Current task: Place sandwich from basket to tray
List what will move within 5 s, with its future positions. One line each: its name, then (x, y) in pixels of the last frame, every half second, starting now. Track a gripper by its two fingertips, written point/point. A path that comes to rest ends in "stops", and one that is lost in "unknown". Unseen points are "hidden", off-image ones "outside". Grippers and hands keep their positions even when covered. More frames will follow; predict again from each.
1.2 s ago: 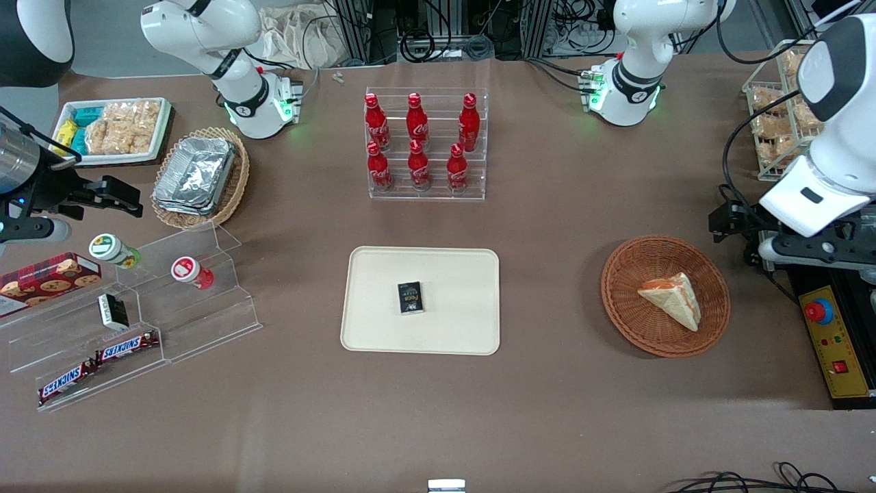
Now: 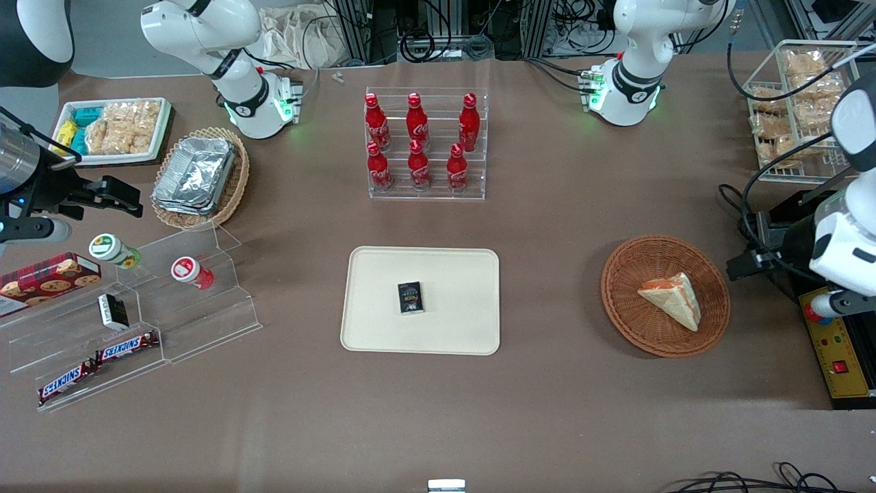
wrapped triangular sandwich: (672, 299) (672, 299) (672, 299) (672, 299) (673, 299) (675, 301) (683, 303) (697, 300) (593, 293) hidden hidden
gripper: (734, 285)/(785, 274) (689, 316)/(718, 290) (685, 313)/(710, 286) (678, 310)/(702, 283) (672, 305)/(695, 279) (668, 308)/(682, 288) (682, 308)/(690, 297) (695, 302)/(701, 295) (544, 289)/(553, 288) (481, 297)/(489, 297) (474, 302)/(483, 303)

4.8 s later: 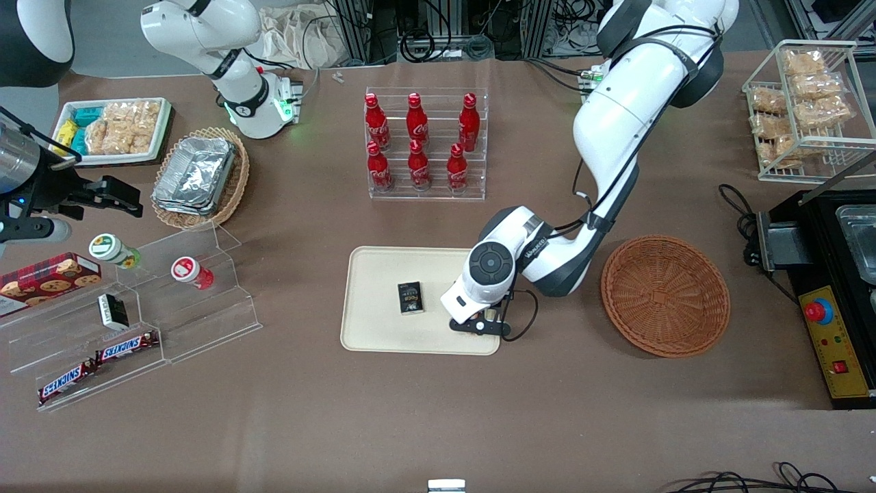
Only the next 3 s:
gripper: (477, 300)/(485, 301) (467, 305)/(488, 307) (520, 331)/(564, 328) (647, 310)/(696, 300) (699, 277)/(749, 269) (689, 255)/(738, 248) (713, 242)/(765, 240)

